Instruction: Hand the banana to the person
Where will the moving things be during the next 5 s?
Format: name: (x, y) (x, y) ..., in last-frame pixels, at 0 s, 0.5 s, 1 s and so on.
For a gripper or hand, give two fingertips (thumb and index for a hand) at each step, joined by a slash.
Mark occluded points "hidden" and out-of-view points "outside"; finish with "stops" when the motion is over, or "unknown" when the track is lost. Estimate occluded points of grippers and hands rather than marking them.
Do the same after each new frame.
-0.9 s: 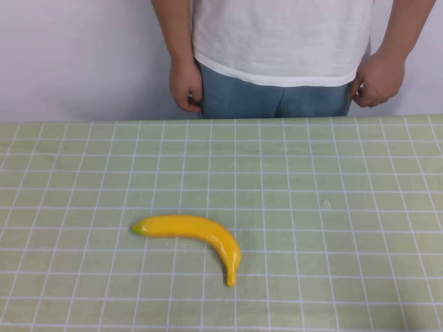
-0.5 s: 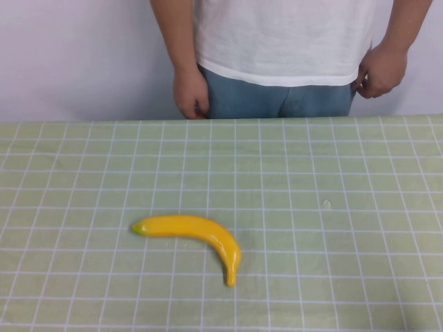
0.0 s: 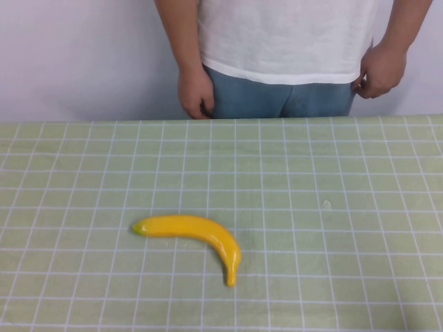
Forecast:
yellow banana: (196, 232) (196, 232) (196, 232) (196, 232) (196, 232) (196, 232) (195, 229) (192, 218) (190, 210) (183, 186) (173, 150)
human hand on the left: (209, 112)/(210, 120) (203, 113)/(201, 121) (200, 114)/(195, 122) (200, 115)/(195, 122) (201, 115)/(197, 122) (202, 114)/(198, 121) (203, 110)/(203, 119) (221, 102)/(235, 115) (219, 104)/(231, 115) (225, 103)/(241, 119) (237, 100)/(262, 124)
human hand on the right: (353, 88)/(357, 92) (347, 95)/(352, 99) (346, 99)/(351, 104) (350, 100)/(354, 104) (348, 99)/(353, 103) (347, 96)/(351, 101) (344, 91)/(348, 95) (347, 91)/(352, 95) (347, 88)/(352, 92) stops
robot's left gripper: outside outside outside outside (4, 141)/(4, 141) (119, 166)/(139, 185) (153, 205)/(164, 229) (164, 211)/(175, 235) (162, 232)/(170, 249) (159, 243)/(166, 256) (129, 178)/(135, 195)

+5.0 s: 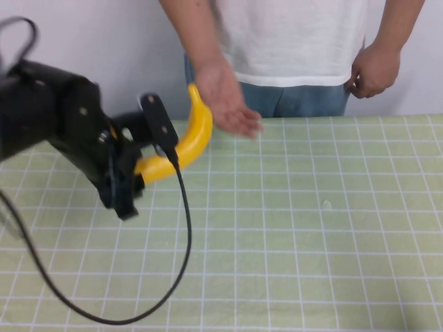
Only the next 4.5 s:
yellow banana: (173, 150) (200, 139) (228, 129) (238, 124) (239, 122) (238, 121) (237, 121) (236, 121) (235, 122) (232, 121)
human hand on the left: (237, 100)/(262, 124) (235, 110)/(251, 131) (232, 119)/(241, 138) (226, 126)/(236, 136) (229, 128)/(234, 133) (233, 129)/(233, 132) (233, 129)/(233, 131) (232, 128)/(233, 130) (230, 130)/(231, 131) (225, 128)/(229, 130)
robot's left gripper: (129, 178)/(135, 195) (150, 139)/(151, 160) (186, 143)/(187, 163) (185, 137)/(193, 166) (132, 122)/(146, 151) (73, 267)/(73, 268) outside (12, 298)/(12, 298) outside outside

